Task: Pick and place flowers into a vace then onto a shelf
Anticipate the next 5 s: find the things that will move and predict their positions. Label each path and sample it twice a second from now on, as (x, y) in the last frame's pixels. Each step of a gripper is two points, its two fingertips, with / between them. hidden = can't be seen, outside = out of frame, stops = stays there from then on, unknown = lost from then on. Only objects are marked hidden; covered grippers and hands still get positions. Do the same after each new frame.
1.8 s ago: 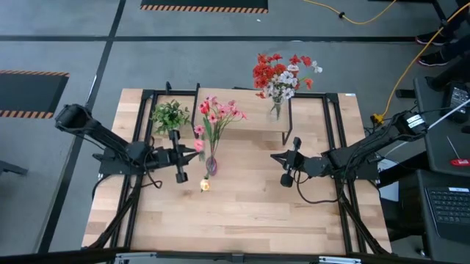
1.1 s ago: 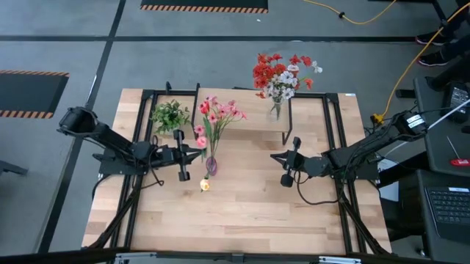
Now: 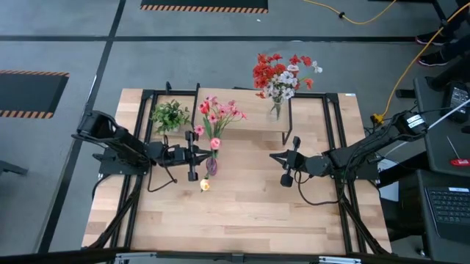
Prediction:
pink tulip: (215, 148) (220, 147) (222, 147) (225, 146) (227, 149) (222, 158) (207, 163) (214, 169) (216, 181) stops
robot's left gripper: (214, 153)/(214, 153) (216, 154)/(216, 154) (217, 154)/(217, 154) (217, 154)/(217, 154) (218, 159)/(218, 159) (217, 164)/(217, 165) (213, 162)/(214, 166) (210, 162)/(211, 166) (207, 166)/(207, 171) (202, 171)/(203, 175) (205, 185)/(205, 185)

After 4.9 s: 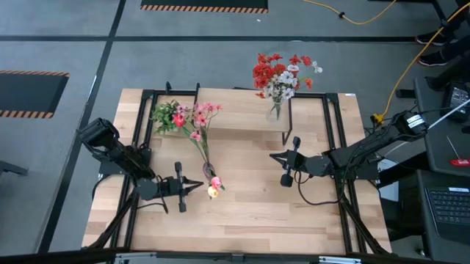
pink tulip: (216, 181) (216, 181) (216, 181) (216, 181) (216, 181) (216, 181) (216, 181) (222, 175) (229, 170) (233, 171) (234, 172)
purple glass vase with flowers: (209, 171) (209, 171) (209, 171) (209, 171) (209, 171) (209, 171) (209, 171) (213, 167) (217, 164) (220, 164) (221, 165)
robot's left gripper: (203, 183)/(203, 183) (209, 189)/(209, 189) (209, 188)/(209, 189) (208, 184)/(210, 191) (204, 177)/(208, 188) (200, 172)/(205, 182) (202, 169)/(206, 178) (205, 162)/(208, 172) (210, 160)/(213, 170) (214, 161)/(219, 170) (216, 167)/(218, 177)

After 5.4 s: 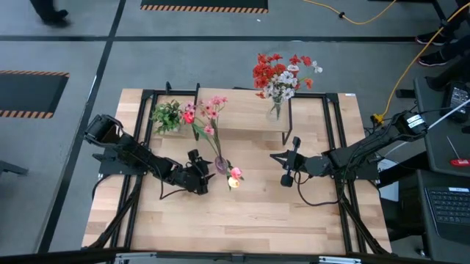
pink tulip: (234, 172) (234, 172) (239, 174) (244, 176) (245, 176) (248, 176) (251, 177) (252, 177) (252, 177) (255, 180) (256, 184)
purple glass vase with flowers: (221, 165) (221, 165) (224, 168) (227, 172) (228, 172) (229, 173) (231, 174) (231, 175) (232, 175) (233, 177) (235, 179)
robot's left gripper: (213, 163)/(216, 174) (208, 148)/(213, 157) (215, 152)/(218, 161) (219, 164)/(221, 175) (220, 162)/(222, 173) (225, 173)/(225, 184) (224, 175)/(223, 186) (222, 173)/(222, 184) (226, 169)/(226, 180) (229, 171)/(227, 181) (230, 176)/(229, 187)

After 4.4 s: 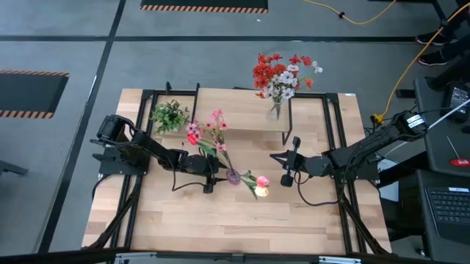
pink tulip: (255, 179) (256, 183) (256, 187) (257, 191) (259, 191) (260, 192) (265, 199) (266, 204) (274, 197) stops
purple glass vase with flowers: (233, 177) (234, 179) (236, 180) (237, 182) (238, 183) (239, 183) (242, 189) (242, 193) (245, 195) stops
robot's left gripper: (229, 169)/(228, 179) (230, 177)/(228, 188) (230, 171)/(230, 181) (231, 171)/(229, 182) (230, 173)/(228, 184) (237, 177)/(234, 187) (242, 183)/(238, 194) (242, 186)/(238, 197) (240, 191)/(237, 197) (238, 190)/(237, 192) (237, 186)/(235, 193)

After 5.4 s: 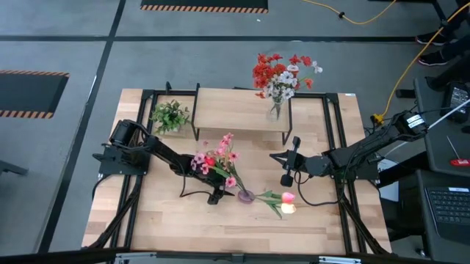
pink tulip: (276, 196) (276, 196) (276, 196) (275, 198) (275, 199) (275, 199) (275, 199) (275, 199) (275, 199) (274, 203) (273, 206)
robot's left gripper: (238, 186)/(235, 195) (238, 186)/(235, 195) (238, 186)/(235, 195) (239, 183)/(236, 194) (240, 181)/(237, 194) (239, 181)/(236, 194) (239, 185)/(235, 199) (241, 186)/(237, 199) (242, 185)/(239, 199) (248, 190)/(244, 204) (249, 194)/(245, 207)

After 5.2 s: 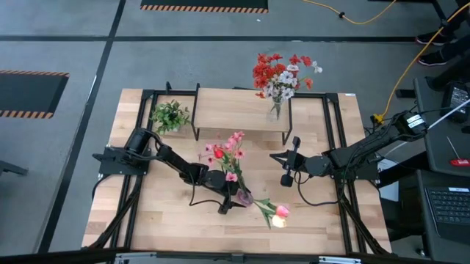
pink tulip: (273, 207) (274, 206) (271, 201) (258, 181) (245, 160) (240, 115) (240, 86) (242, 74) stops
purple glass vase with flowers: (245, 197) (245, 196) (243, 192) (234, 174) (225, 155) (221, 125) (217, 109) (216, 104) stops
robot's left gripper: (251, 193)/(246, 207) (250, 195)/(246, 205) (250, 192)/(247, 202) (241, 177)/(239, 188) (231, 152)/(230, 163) (225, 117)/(228, 127) (218, 100)/(223, 109) (215, 94)/(221, 101) (219, 95)/(225, 103) (220, 98)/(226, 106) (220, 98)/(226, 107)

